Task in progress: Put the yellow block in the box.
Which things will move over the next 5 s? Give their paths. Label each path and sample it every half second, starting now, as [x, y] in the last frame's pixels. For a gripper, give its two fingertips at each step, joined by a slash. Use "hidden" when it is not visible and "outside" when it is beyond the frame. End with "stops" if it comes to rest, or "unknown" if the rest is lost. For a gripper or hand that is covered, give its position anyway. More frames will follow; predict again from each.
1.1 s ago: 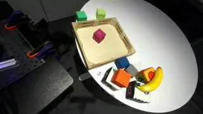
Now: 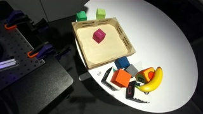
black gripper: outside outside outside outside outside outside outside [103, 11]/[100, 3] [104, 13]/[100, 5] [104, 15]/[100, 7] [104, 16]/[101, 9]

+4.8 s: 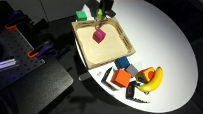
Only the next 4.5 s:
yellow-green block: [101, 14] [101, 14] [102, 14] [106, 10] [105, 13] [101, 19] [98, 24] stops
black gripper: [104, 16]/[101, 8] [104, 16]/[101, 10] [105, 16]/[102, 10] [109, 11]/[106, 5] [107, 13]/[104, 7] [104, 18]/[102, 11] [101, 22]/[99, 15] outside outside outside

